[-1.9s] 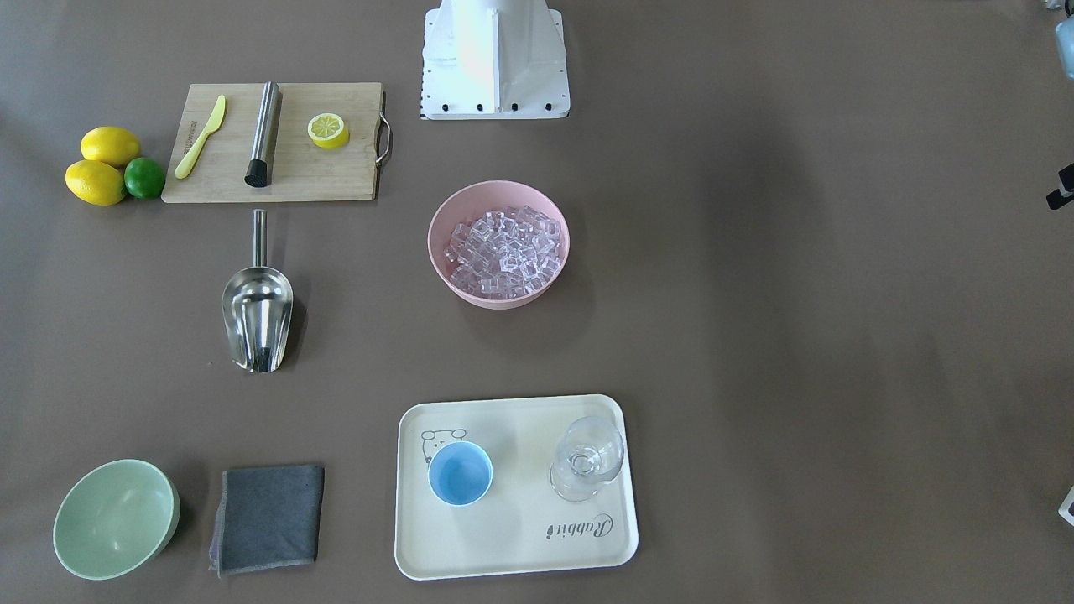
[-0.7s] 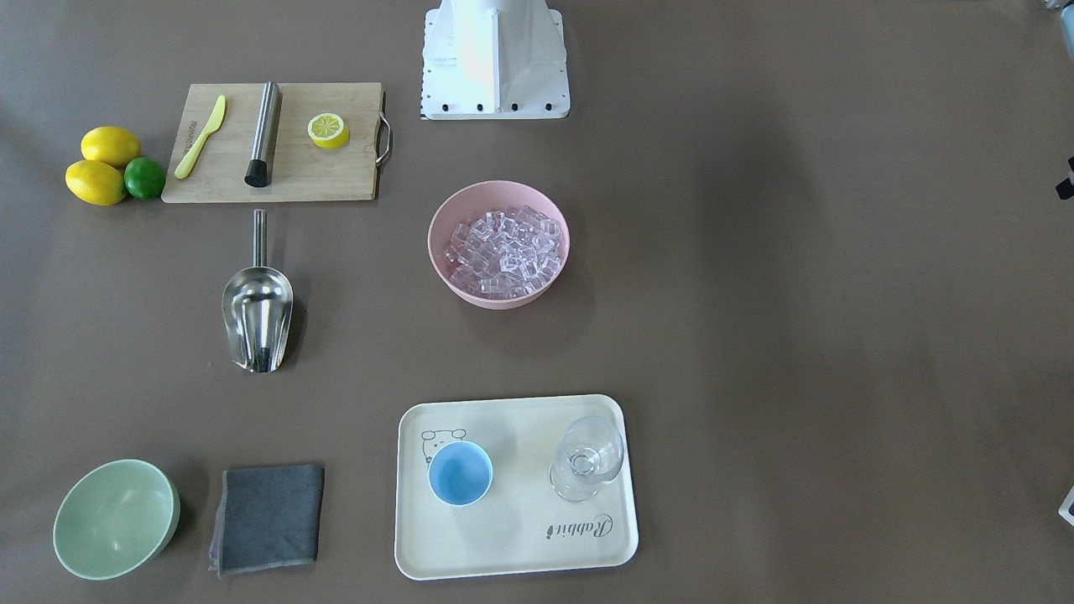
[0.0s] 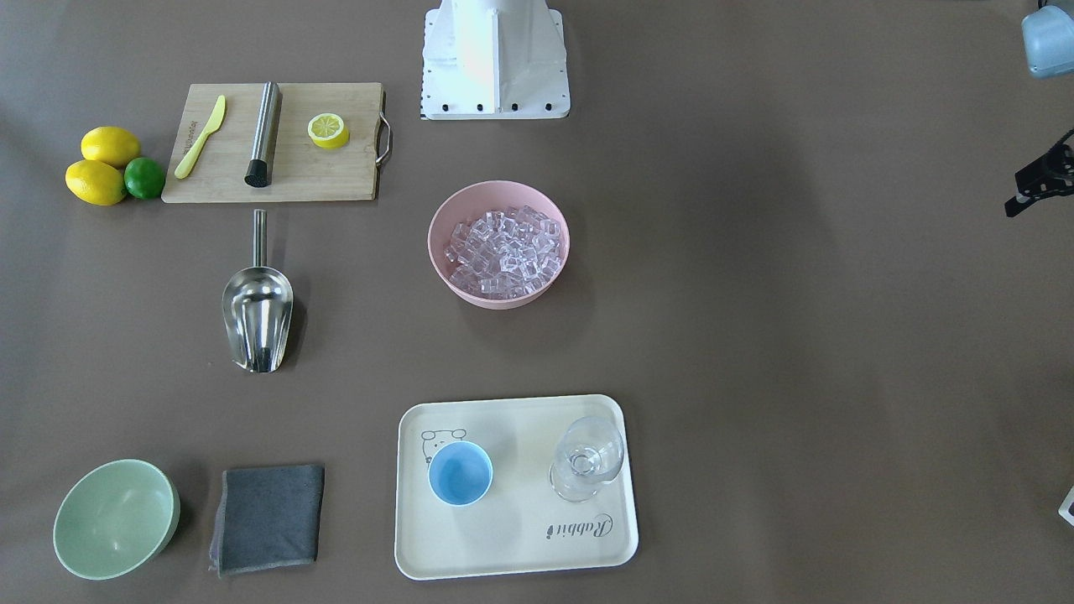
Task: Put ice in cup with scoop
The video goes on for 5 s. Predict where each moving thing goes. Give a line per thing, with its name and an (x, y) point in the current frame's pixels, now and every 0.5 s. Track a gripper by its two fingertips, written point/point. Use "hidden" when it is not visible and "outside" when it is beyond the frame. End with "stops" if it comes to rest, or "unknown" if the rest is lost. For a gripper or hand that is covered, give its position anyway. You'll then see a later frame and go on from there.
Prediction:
metal scoop: (258, 304) (258, 304) (258, 304) (258, 304) (258, 304) (258, 304) (258, 304) (258, 304) (258, 298) (257, 287) (256, 276)
robot's left gripper: outside/(1014, 207) (1019, 253)/(955, 226) (902, 262)/(853, 219) (788, 269)/(756, 217) (755, 298)/(733, 247) (704, 312)/(692, 263) (668, 308)/(659, 258) (633, 305)/(624, 255) (600, 297)/(594, 248) (587, 295)/(582, 247) (585, 295)/(579, 247)
robot's right gripper: outside outside (175, 244)/(103, 249) (254, 232)/(187, 237) (269, 239)/(210, 245) (279, 246)/(224, 251) (286, 244)/(236, 248) (289, 241)/(245, 245) (283, 241)/(247, 244) (271, 239)/(258, 240) (265, 214)/(251, 217)

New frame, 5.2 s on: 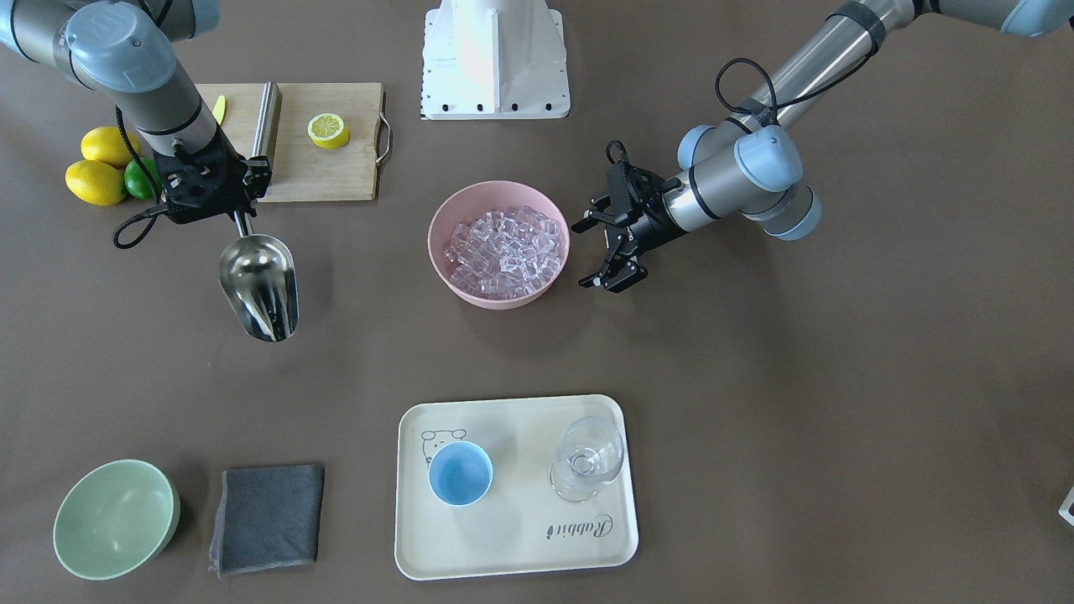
metal scoop: (255, 272) (252, 275) (248, 278) (247, 280) (278, 272) (300, 251) (322, 236) (342, 229) (363, 222) (377, 211) (383, 196)
robot's right gripper: (253, 213)/(239, 217) (227, 219)/(213, 224) (208, 228)/(194, 236) (198, 234)/(188, 246) (213, 233)/(203, 246) (229, 208)/(220, 222) (253, 196)/(247, 210) (261, 192)/(256, 205) (282, 192)/(276, 205) (305, 170)/(299, 182) (275, 148)/(269, 161)

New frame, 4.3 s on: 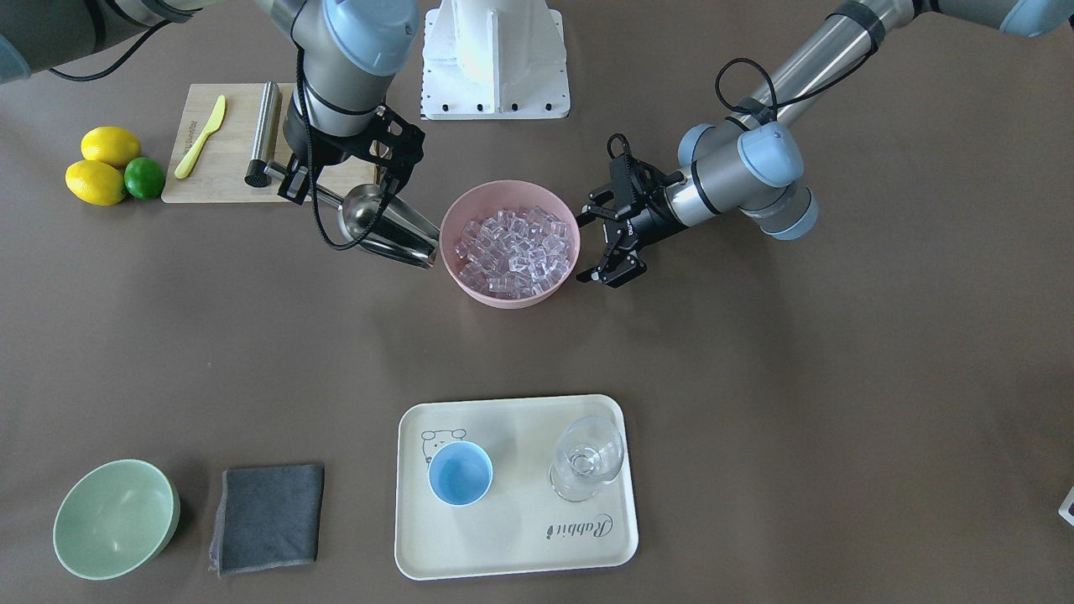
metal scoop: (374, 218) (380, 203) (387, 188) (399, 182) (422, 196) (445, 210) (457, 210) (463, 203) (460, 206) stops
robot's right gripper: (301, 182)/(295, 194) (286, 158)/(280, 170) (302, 142)/(297, 154) (357, 155)/(351, 168) (357, 165)/(350, 178) (378, 167)/(371, 180) (394, 172)/(387, 184) (397, 159)/(391, 172) (388, 162)/(381, 175) (388, 173)/(381, 184) (394, 172)/(386, 183)

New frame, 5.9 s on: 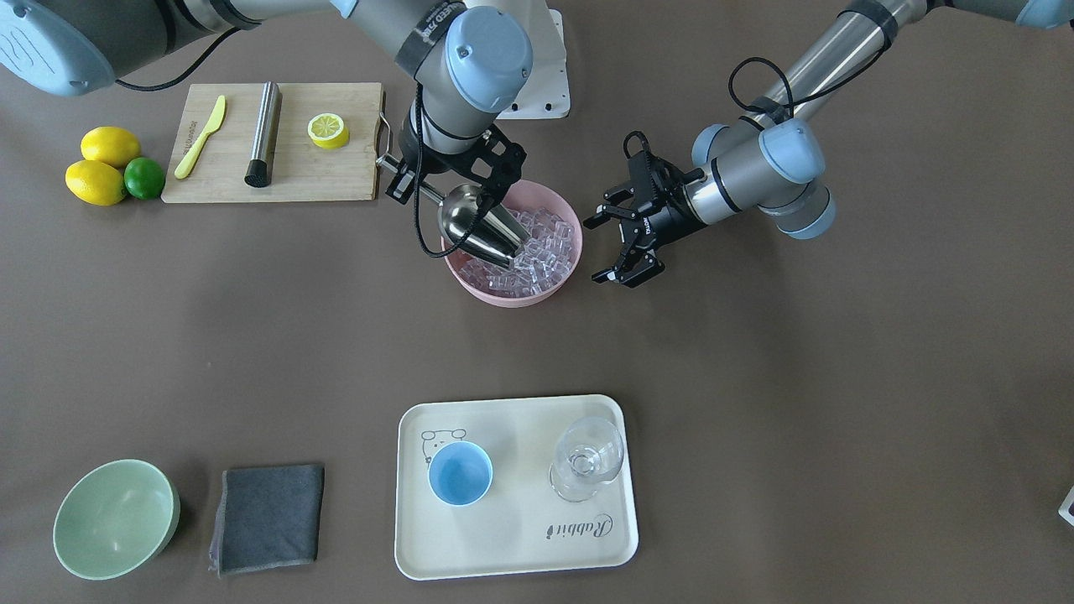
metal scoop: (473, 218) (482, 222) (490, 225) (499, 228) (504, 232) (509, 236) (513, 240) (505, 240) (502, 241) (502, 238) (503, 209)
pink bowl of ice: (512, 243) (516, 247) (521, 250) (525, 254) (527, 261) (529, 269) (530, 275) stops
clear ice cube: (534, 253) (538, 256) (542, 258) (546, 260) (550, 263) (554, 266) (557, 269) (555, 270) (554, 271) (555, 267) (564, 233)
robot's right gripper: (415, 180)/(408, 191) (424, 187)/(417, 198) (430, 190)/(423, 202) (436, 189)/(429, 201) (445, 198)/(439, 210) (452, 202)/(446, 214) (445, 203)/(439, 215) (436, 206)/(430, 217) (435, 212)/(429, 223) (437, 210)/(432, 221) (432, 192)/(427, 204)

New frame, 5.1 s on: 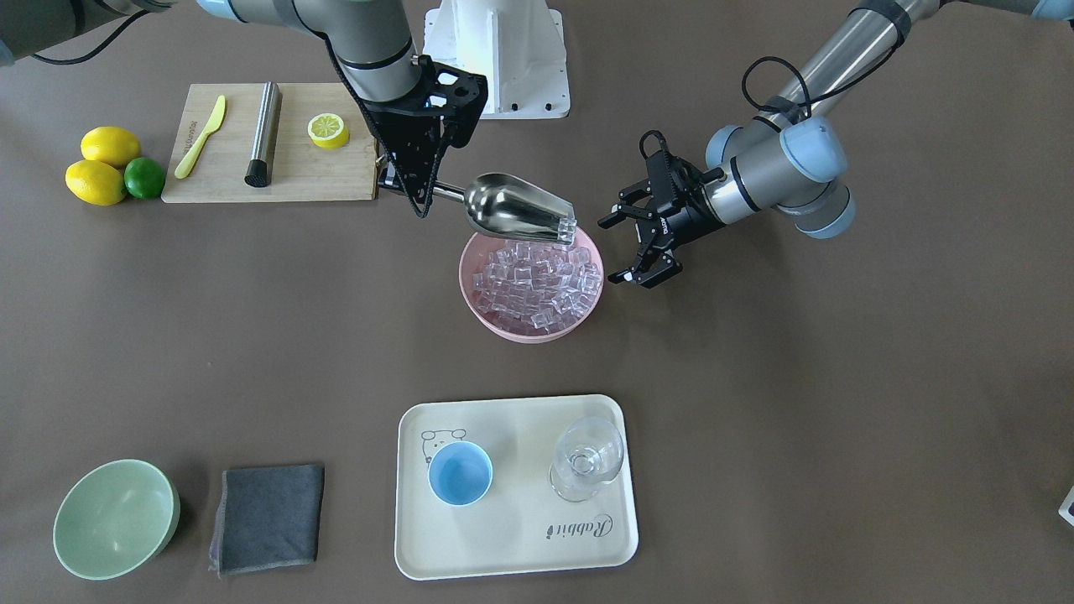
metal scoop: (503, 205) (524, 192) (545, 180) (558, 173) (521, 200) (387, 285) (318, 346) (349, 367) (381, 389) (389, 392) (397, 394)
clear ice cube: (566, 228) (566, 210) (567, 192) (557, 181) (501, 204) (378, 280) (314, 334) (344, 357) (374, 379) (389, 377) (406, 378)
robot's left gripper: (610, 286)/(600, 236) (613, 287)/(602, 237) (647, 293)/(634, 242) (715, 272)/(692, 220) (832, 260)/(790, 214) (1014, 235)/(950, 211) outside outside stops
robot's right gripper: (433, 189)/(428, 201) (458, 182)/(454, 194) (485, 179)/(479, 191) (486, 184)/(478, 196) (423, 213)/(413, 225) (311, 259)/(299, 269) (272, 279)/(258, 289) (299, 294)/(285, 304) (331, 317)/(317, 328) (337, 324)/(323, 335) (341, 316)/(327, 328)

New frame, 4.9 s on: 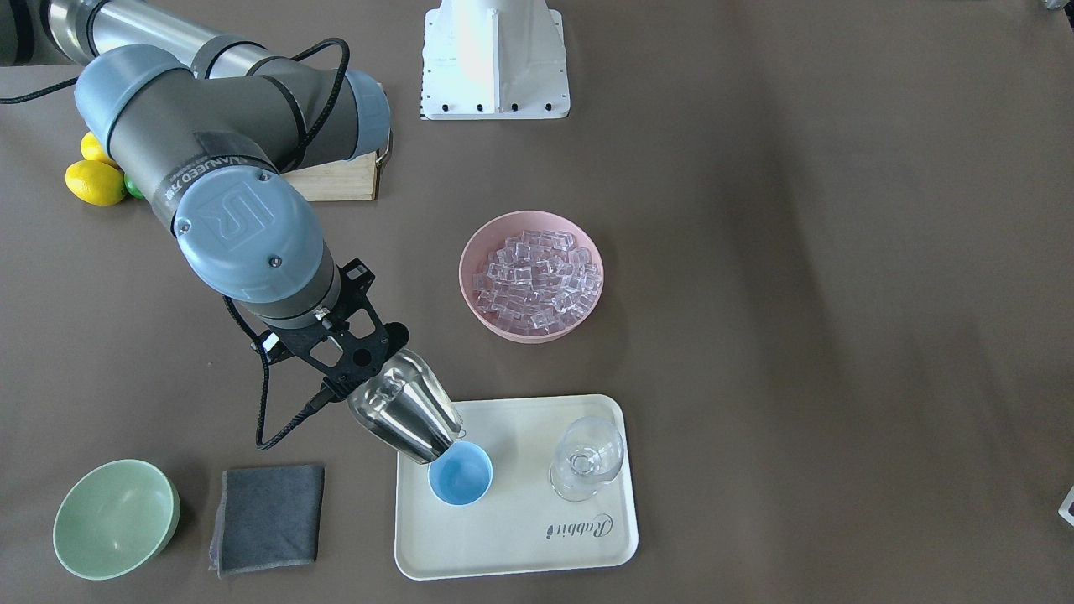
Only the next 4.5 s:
metal scoop: (396, 394) (401, 389) (406, 384) (381, 370) (296, 338) (211, 306) (202, 297) (235, 300) (261, 292) (258, 292)
clear ice cube: (403, 374) (427, 411) (452, 447) (468, 471) stops
robot's right gripper: (341, 317)/(327, 329) (346, 313)/(333, 325) (346, 310)/(333, 322) (340, 298)/(327, 311) (257, 224)/(243, 234) (222, 208)/(206, 211) (216, 235)/(201, 233) (259, 233)/(244, 233) (281, 226)/(267, 227) (276, 227)/(262, 228)

